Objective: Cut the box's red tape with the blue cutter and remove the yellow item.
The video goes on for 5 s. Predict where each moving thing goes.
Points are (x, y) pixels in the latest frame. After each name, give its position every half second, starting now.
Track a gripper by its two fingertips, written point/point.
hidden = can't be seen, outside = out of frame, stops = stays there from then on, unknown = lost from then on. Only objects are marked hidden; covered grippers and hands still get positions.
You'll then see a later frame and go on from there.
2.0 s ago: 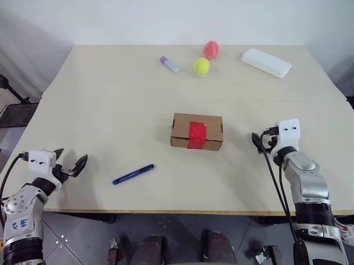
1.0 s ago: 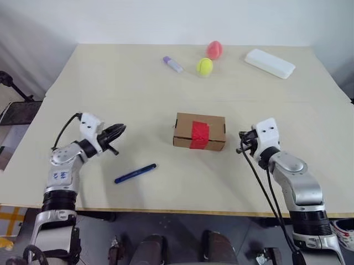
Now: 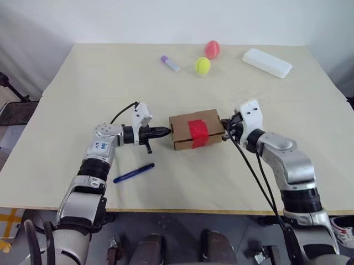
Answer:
cardboard box with red tape: (197, 130) (197, 130) (197, 131) (201, 136) (208, 144) (213, 146) (215, 142) stops
left gripper: (170, 130)/(171, 131) (173, 128)/(173, 130) (175, 127)/(175, 129) (184, 133)/(184, 135) (200, 148)/(200, 150) (207, 153)/(207, 154) (203, 148)/(203, 150) (178, 107)/(181, 114) (108, 120)/(120, 136) (80, 165)/(85, 190) (107, 162)/(111, 188)
right gripper: (221, 121)/(222, 120) (220, 131)/(222, 129) (220, 141)/(221, 139) (217, 133)/(219, 131) (218, 126)/(219, 125) (222, 129)/(224, 127) (229, 129)/(231, 127) (241, 116)/(249, 109) (245, 124)/(265, 113) (247, 131)/(265, 118) (254, 145)/(272, 130)

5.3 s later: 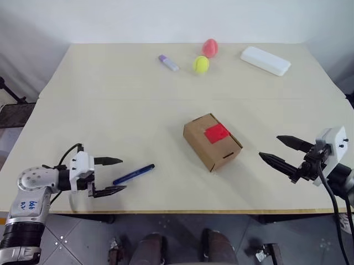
blue cutter: (134, 174) (133, 176) (133, 177) (139, 179) (146, 183) (150, 186) (151, 186) (151, 186) (152, 187) (152, 186) (151, 173)
left gripper: (123, 161)/(127, 187) (124, 173)/(125, 182) (124, 177)/(124, 182) (130, 179)/(130, 184) (136, 181)/(136, 187) (139, 183)/(139, 189) (140, 184)/(140, 190) (141, 184)/(141, 190) (142, 185)/(142, 190) (142, 185)/(142, 190) (142, 173)/(142, 178)
right gripper: (259, 153)/(277, 137) (258, 153)/(278, 137) (244, 147)/(261, 127) (200, 161)/(206, 153) (170, 174)/(170, 172) (159, 186)/(160, 184) (157, 192)/(158, 190) (162, 187)/(162, 185) (161, 185)/(162, 183) (155, 182)/(156, 180) (160, 161)/(164, 150)

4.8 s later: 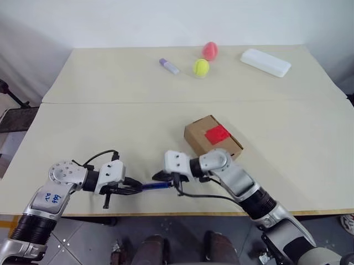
cardboard box with red tape: (213, 143) (211, 144) (209, 144) (206, 143) (206, 143) (206, 143) (207, 143) (210, 143) stops
blue cutter: (152, 186) (150, 155) (157, 114) (171, 115) (174, 115) (174, 114) (188, 104) (211, 88) (226, 96) (233, 111) (234, 117)
left gripper: (143, 184)/(142, 190) (141, 156)/(142, 161) (147, 118)/(149, 124) (161, 118)/(163, 124) (162, 116)/(166, 125) (159, 112)/(166, 126) (151, 116)/(160, 134) (147, 132)/(154, 147) (189, 130)/(190, 132) (203, 128)/(203, 131) (204, 123)/(204, 126)
right gripper: (152, 179)/(153, 177) (171, 133)/(181, 110) (180, 96)/(181, 93) (168, 116)/(169, 113) (168, 119)/(169, 116) (173, 115)/(174, 112) (187, 105)/(188, 102) (209, 91)/(210, 87) (223, 99)/(224, 95) (228, 114)/(229, 110) (229, 119)/(230, 116)

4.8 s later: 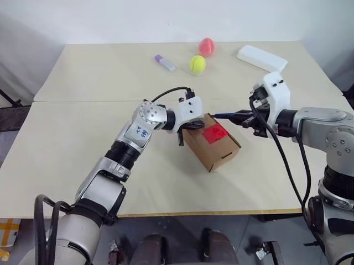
blue cutter: (233, 116) (235, 119) (238, 117) (238, 119) (238, 119) (239, 117) (241, 116) (242, 123) (246, 128) (250, 134) (264, 141)
right gripper: (228, 118)/(229, 115) (230, 121)/(231, 117) (232, 119)/(233, 116) (232, 122)/(233, 118) (233, 121)/(234, 117) (233, 120)/(234, 116) (235, 118)/(236, 115) (235, 125)/(236, 122) (238, 130)/(239, 126) (244, 137)/(244, 133) (258, 143)/(259, 139)

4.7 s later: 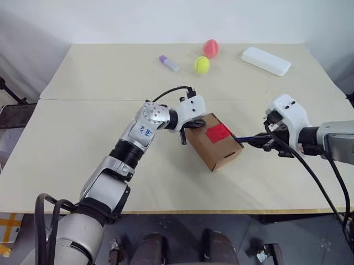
cardboard box with red tape: (214, 142) (212, 141) (211, 141) (214, 141) (214, 141) (214, 141) (212, 141) (205, 144) (199, 147) stops
blue cutter: (256, 139) (270, 142) (283, 144) (292, 146) (274, 158) stops
left gripper: (206, 122)/(206, 124) (204, 121)/(204, 123) (198, 119)/(198, 121) (173, 111)/(173, 114) (173, 117)/(173, 120) (179, 140)/(179, 142) (191, 138)/(191, 140) (183, 131)/(183, 133) (175, 124)/(175, 126) (187, 114)/(187, 116) (195, 127)/(195, 129)
right gripper: (247, 142)/(248, 138) (265, 144)/(267, 140) (281, 146)/(283, 142) (290, 143)/(290, 138) (277, 134)/(278, 131) (248, 124)/(254, 120) (228, 132)/(230, 130) (228, 130)/(230, 128) (228, 128)/(230, 126) (215, 125)/(221, 119) (205, 132)/(222, 117)

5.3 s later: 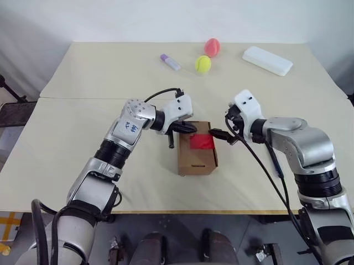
cardboard box with red tape: (197, 148) (200, 148) (199, 148) (197, 147) (199, 144) (201, 140) (205, 140) (208, 142) (209, 144) (206, 143) (201, 144)
blue cutter: (274, 158) (274, 158) (273, 158) (270, 156) (270, 156) (270, 156) (270, 156) (270, 156) (270, 156) (267, 155) (263, 153)
left gripper: (197, 129)/(197, 131) (195, 131)/(195, 133) (194, 131)/(194, 133) (193, 129)/(193, 132) (191, 128)/(191, 130) (190, 126)/(190, 128) (192, 125)/(192, 127) (195, 126)/(195, 128) (196, 127)/(196, 129) (192, 128)/(192, 130) (189, 130)/(189, 133)
right gripper: (209, 131)/(226, 116) (217, 150)/(231, 135) (218, 153)/(231, 140) (208, 147)/(209, 144) (210, 142)/(211, 139) (212, 133)/(213, 130) (212, 124)/(213, 121) (218, 121)/(219, 119) (229, 130)/(230, 128) (222, 138)/(223, 136) (210, 141)/(211, 138)

